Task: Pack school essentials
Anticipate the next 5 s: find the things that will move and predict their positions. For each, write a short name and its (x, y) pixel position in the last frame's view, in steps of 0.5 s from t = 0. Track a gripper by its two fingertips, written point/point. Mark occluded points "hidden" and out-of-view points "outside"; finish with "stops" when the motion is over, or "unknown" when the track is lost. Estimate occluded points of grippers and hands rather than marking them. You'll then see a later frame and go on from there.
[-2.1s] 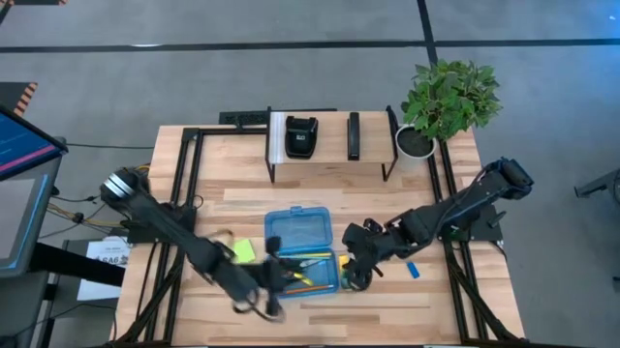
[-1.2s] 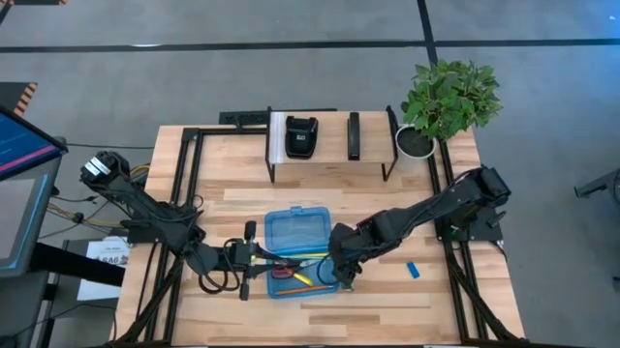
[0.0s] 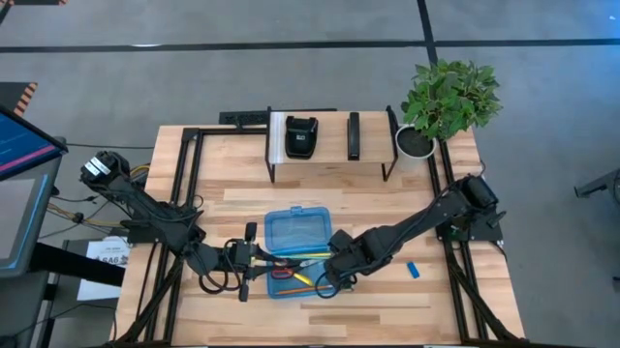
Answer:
yellow crayon box: hidden hidden hidden hidden hidden hidden (323, 267) (312, 273) (311, 273) (311, 269) (311, 266)
robot's right gripper: (338, 270)/(353, 253) (338, 270)/(354, 255) (339, 276)/(354, 261) (342, 276)/(354, 264) (355, 273)/(361, 266) (358, 263)/(361, 259) (323, 278)/(323, 273) (317, 278)/(316, 274) (317, 281)/(313, 272) (312, 271)/(308, 258) (310, 256)/(307, 242)

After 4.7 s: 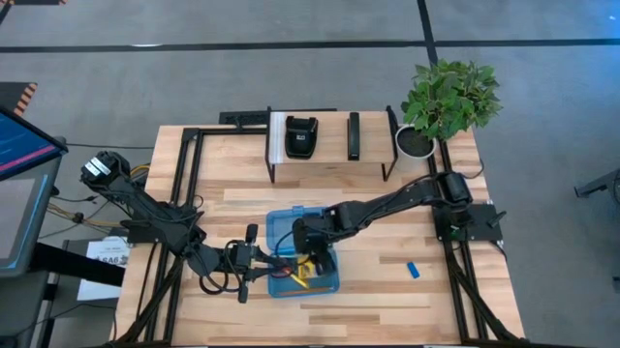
robot's right gripper: (309, 263)/(306, 249) (310, 256)/(307, 242) (316, 275)/(312, 262) (317, 257)/(315, 244) (319, 271)/(317, 259) (320, 266)/(318, 253) (349, 261)/(348, 247) (404, 258)/(412, 249) (410, 270)/(423, 259) (406, 273)/(418, 262) (410, 272)/(414, 267)

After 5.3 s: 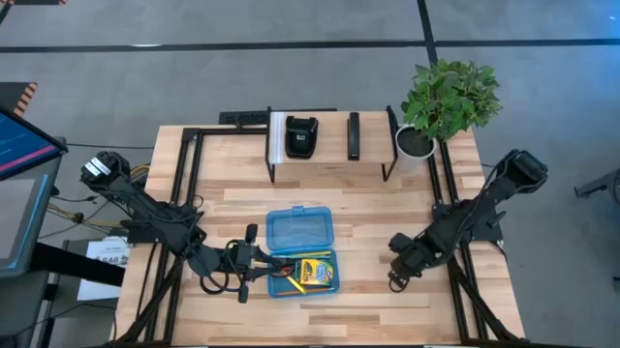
robot's left gripper: (283, 264)/(282, 268) (283, 264)/(283, 268) (283, 264)/(282, 268) (283, 264)/(282, 268) (283, 264)/(282, 268) (283, 264)/(282, 269) (283, 274)/(282, 278) (290, 284)/(289, 288) (298, 271)/(298, 275) stops
robot's right gripper: (406, 271)/(406, 270) (352, 261)/(353, 260) (323, 287)/(323, 285) (323, 291)/(323, 288) (324, 294)/(323, 284) (319, 285)/(320, 271) (312, 272)/(313, 260) (306, 268)/(308, 255) (306, 276)/(308, 263) stops

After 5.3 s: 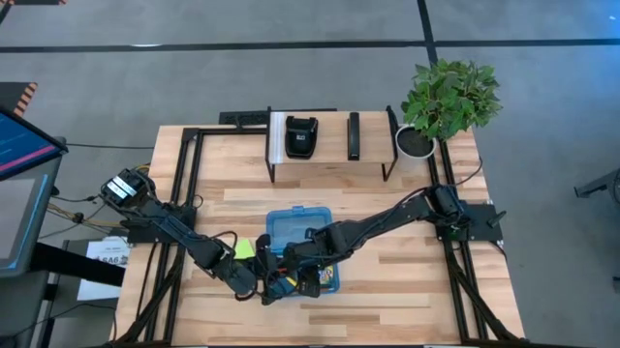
green sticky note pad: (241, 251) (241, 251) hidden hidden (244, 253) (246, 256) (246, 259) (246, 264) (246, 269) stops
robot's left gripper: (294, 267)/(294, 270) (278, 270)/(279, 274) (251, 256)/(253, 264) (243, 252)/(247, 265) (241, 252)/(246, 264) (242, 257)/(244, 264) (241, 263)/(241, 263) (241, 258)/(241, 258) (245, 254)/(245, 254) (250, 271)/(250, 274) (246, 269)/(248, 285)
robot's right gripper: (301, 278)/(303, 263) (311, 277)/(312, 262) (314, 278)/(315, 263) stops

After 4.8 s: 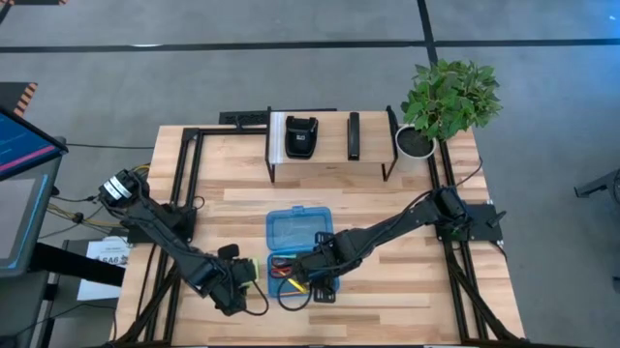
green sticky note pad: (245, 272) (245, 271) (246, 271) (247, 270) (249, 268) (262, 272) (281, 274) stops
robot's left gripper: (247, 273)/(248, 285) (246, 268)/(249, 286) (247, 270)/(249, 286) (248, 279)/(249, 280) (246, 275)/(246, 275) (252, 267)/(252, 267) (281, 272)/(281, 272) (285, 278)/(285, 281) (291, 264)/(291, 277) (282, 271)/(282, 279) (264, 247)/(264, 252)
robot's right gripper: (317, 281)/(317, 265) (316, 281)/(317, 266) (316, 281)/(316, 266) (316, 281)/(317, 266) (316, 281)/(316, 266) (319, 279)/(320, 263) (329, 265)/(330, 249) (333, 267)/(334, 251) (332, 265)/(333, 248) (333, 267)/(332, 250) (343, 242)/(345, 231)

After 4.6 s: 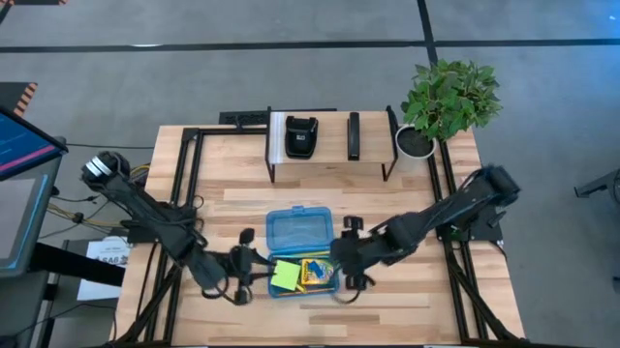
yellow crayon box: (317, 272) (317, 272) (317, 272) (317, 272) (317, 272) (317, 272) (320, 277) (323, 283) stops
small blue eraser: (316, 270) (316, 270) (316, 270) (316, 270) (316, 270) (316, 270) (319, 275) (322, 281) stops
green sticky note pad: (286, 275) (286, 275) (286, 275) (286, 275) (286, 275) (286, 275) (289, 283) (291, 290) stops
yellow marker: (295, 283) (295, 283) (295, 283) (295, 283) (295, 283) (296, 284) (299, 290) (303, 297) stops
red-handled scissors: (294, 267) (294, 267) (294, 267) (294, 267) (294, 267) (295, 267) (297, 273) (299, 280) stops
robot's left gripper: (278, 267)/(277, 274) (261, 243)/(262, 248) (255, 233)/(257, 236) (255, 222)/(255, 222) (257, 221)/(257, 221) (263, 221)/(263, 221) (270, 222)/(270, 222) (274, 217)/(274, 218) (271, 220)/(271, 220) (260, 253)/(260, 253) (271, 254)/(271, 254)
robot's right gripper: (334, 264)/(334, 247) (345, 233)/(348, 225) (343, 225)/(344, 224) (338, 222)/(338, 221) (337, 218)/(337, 218) (337, 214)/(337, 213) (332, 214)/(333, 214) (328, 213)/(328, 212) (332, 213)/(332, 212) (351, 233)/(351, 233) (348, 240)/(348, 239)

